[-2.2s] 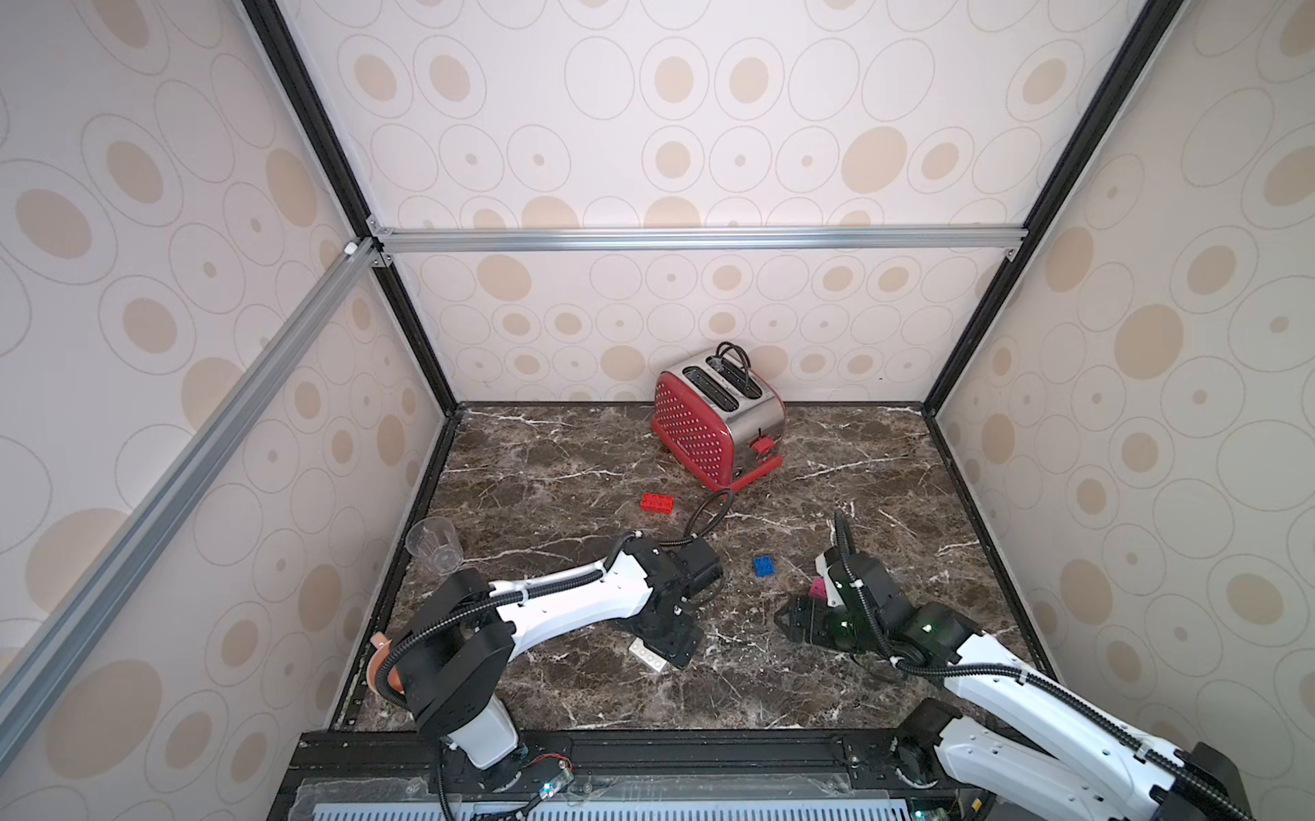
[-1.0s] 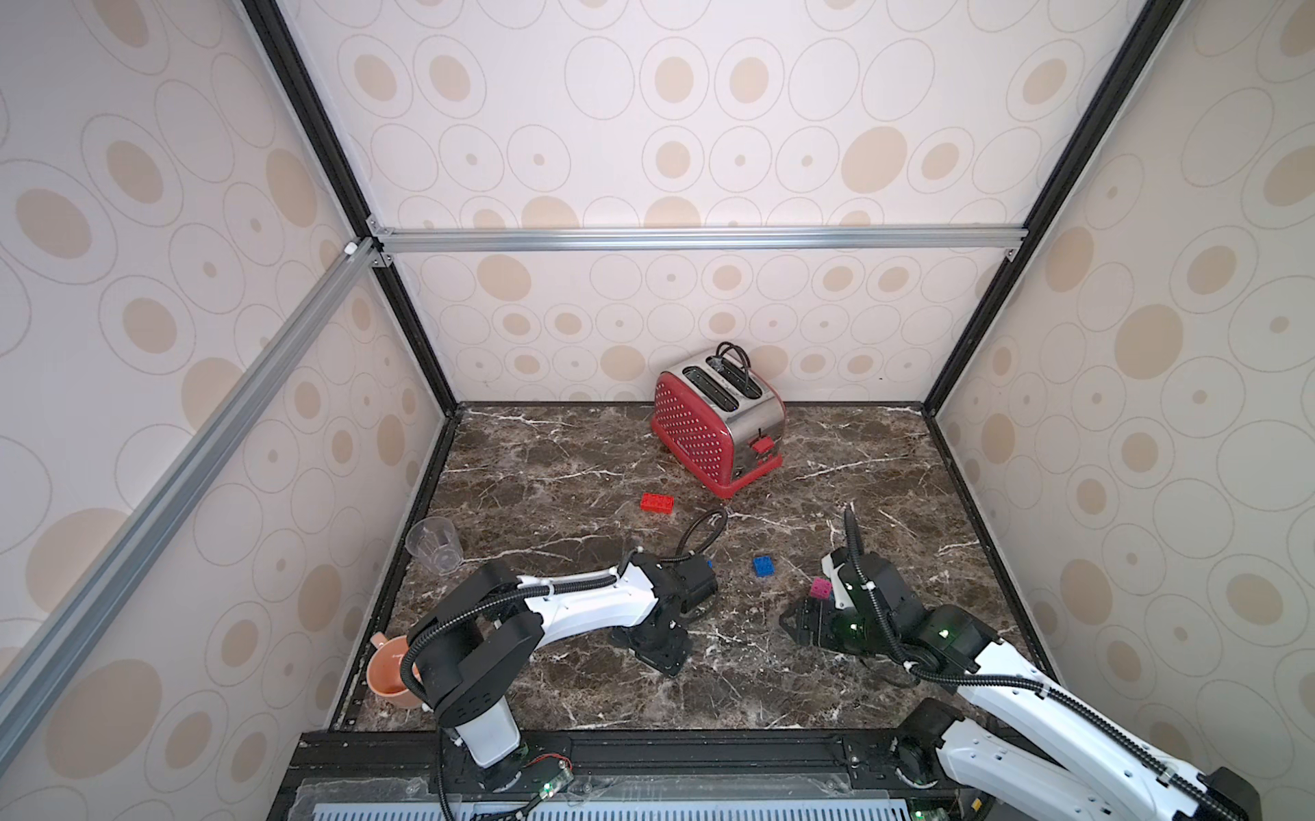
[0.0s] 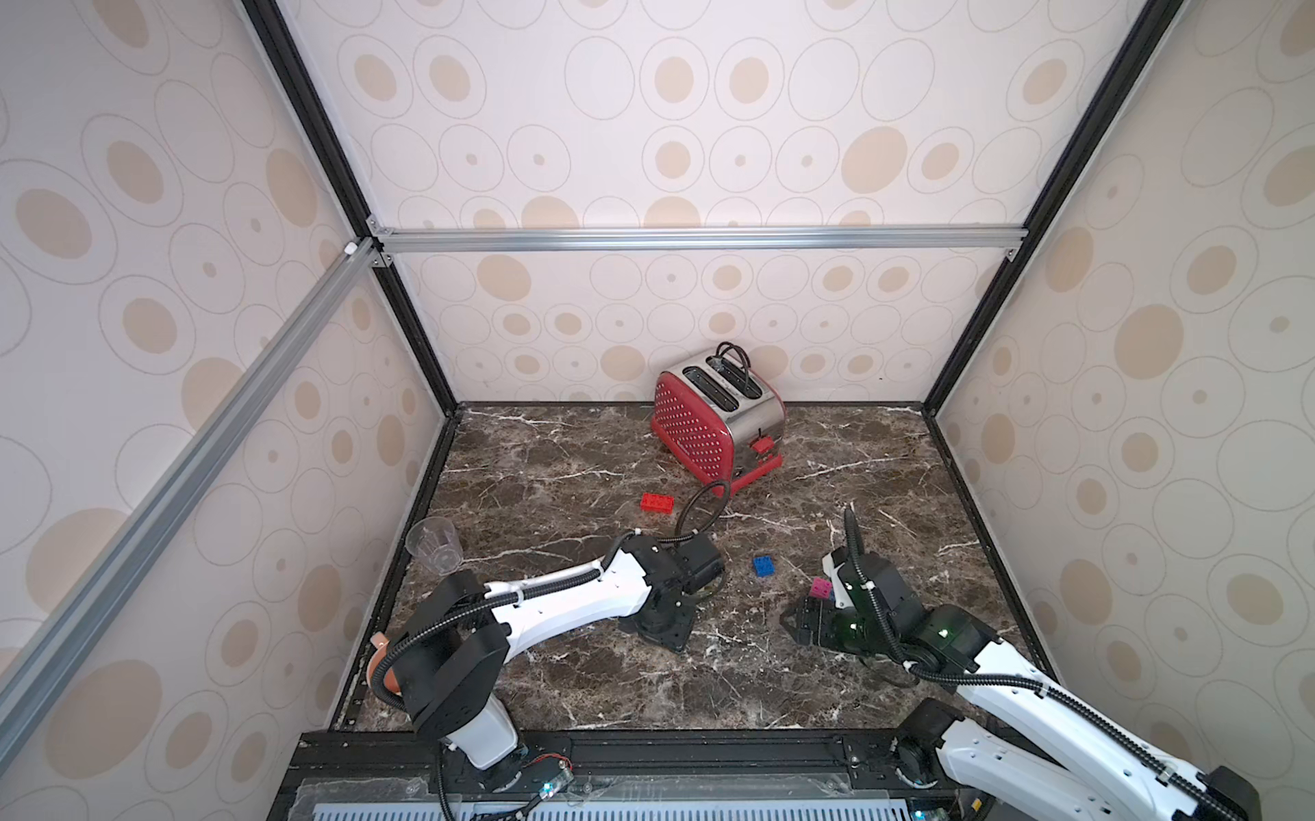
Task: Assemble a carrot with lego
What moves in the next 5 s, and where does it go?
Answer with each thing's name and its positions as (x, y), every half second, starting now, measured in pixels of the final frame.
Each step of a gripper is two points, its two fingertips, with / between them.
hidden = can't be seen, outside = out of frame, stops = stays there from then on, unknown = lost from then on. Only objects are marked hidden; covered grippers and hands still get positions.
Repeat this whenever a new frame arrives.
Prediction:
left gripper: (643, 632)/(678, 649) (673, 596)/(710, 604) (678, 569)/(719, 566) stops

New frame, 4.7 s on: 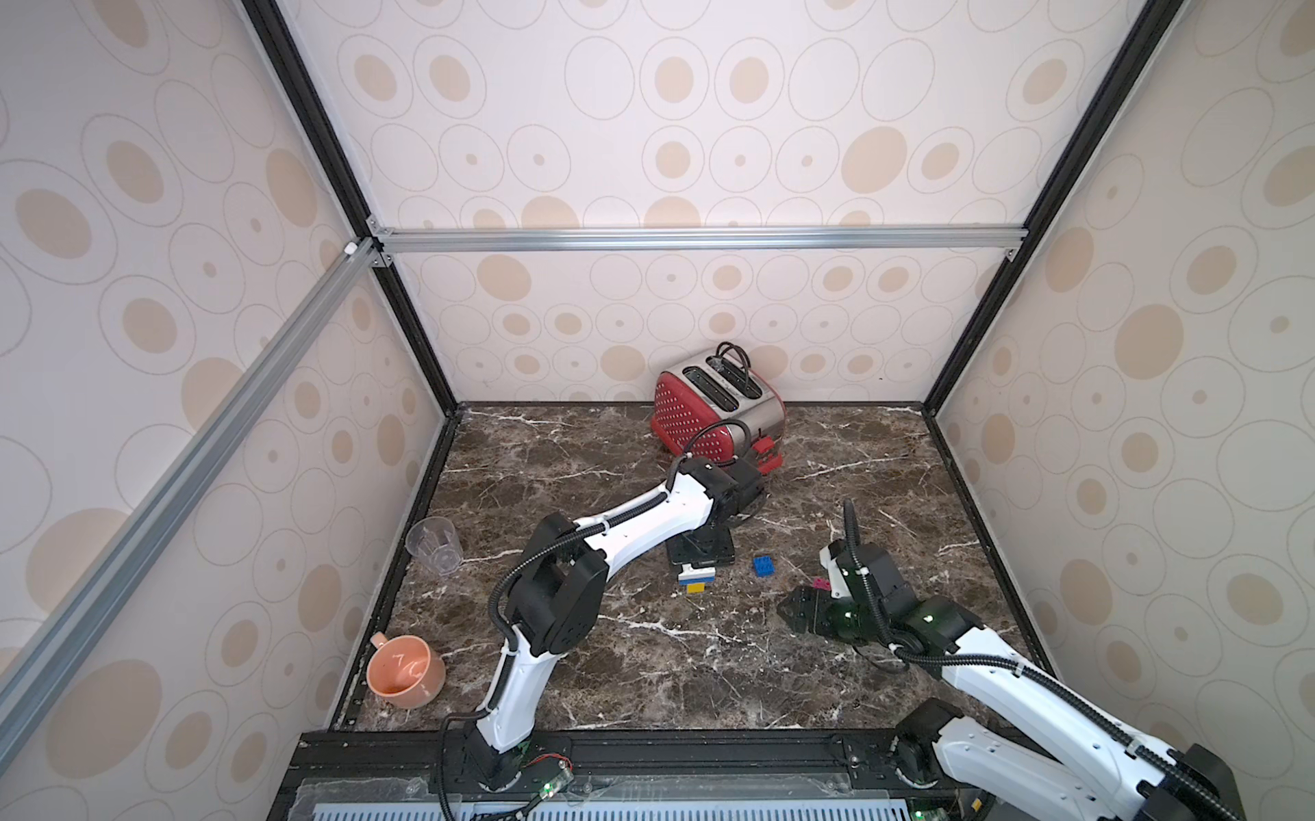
left gripper: (676, 566)/(719, 564) (676, 564)/(719, 566) (676, 564)/(719, 566) (676, 564)/(719, 566) (676, 564)/(719, 566) (673, 564)/(718, 566) (674, 557)/(723, 560) (674, 537)/(720, 544) (662, 514)/(699, 525) (641, 501)/(680, 515) (641, 495)/(676, 505)

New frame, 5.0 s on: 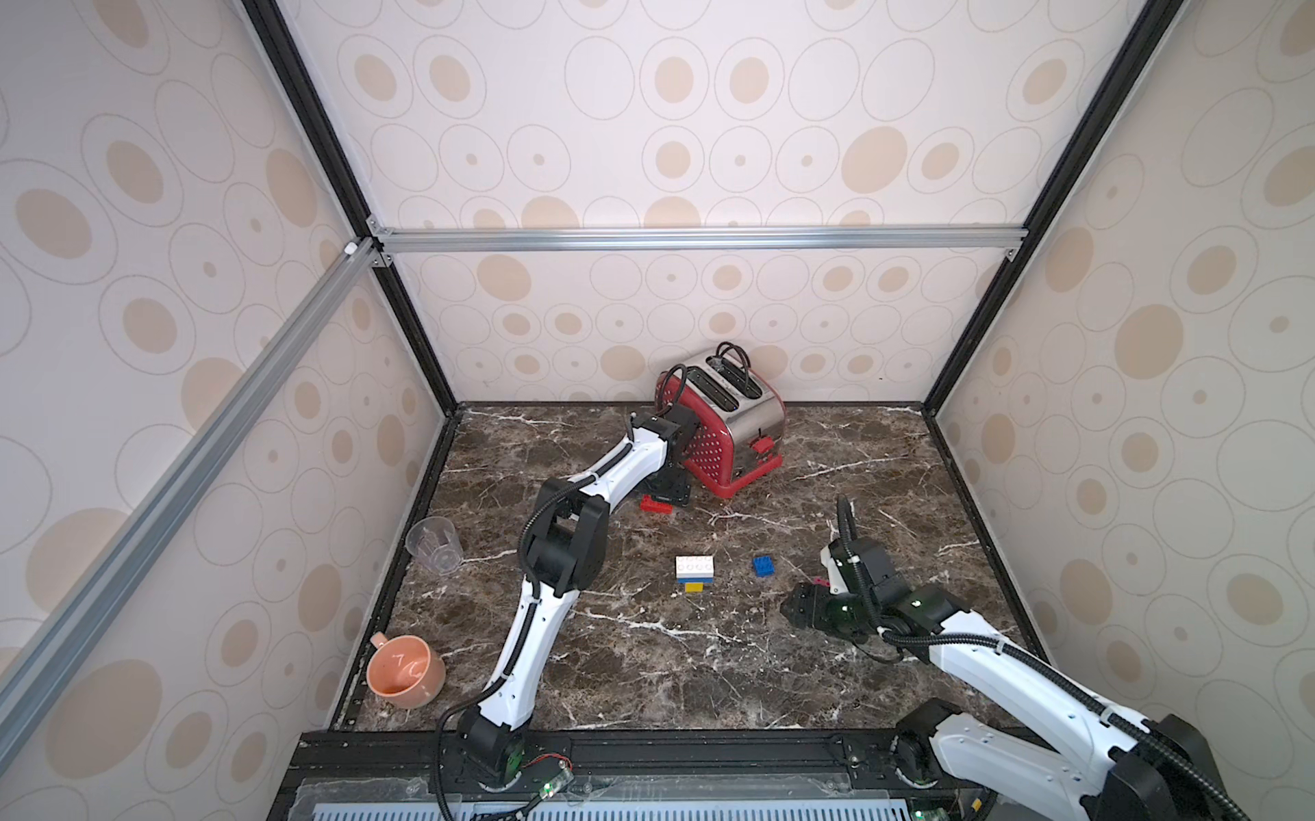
red lego brick: (655, 503) (655, 503) (655, 503) (654, 506) (659, 518) (677, 536) (693, 558) stops
left gripper: (641, 495)/(676, 505) (641, 495)/(674, 503) (641, 497)/(674, 505) (640, 499)/(673, 507) (643, 512)/(680, 517) (657, 534)/(700, 535) (674, 554)/(718, 558) stops

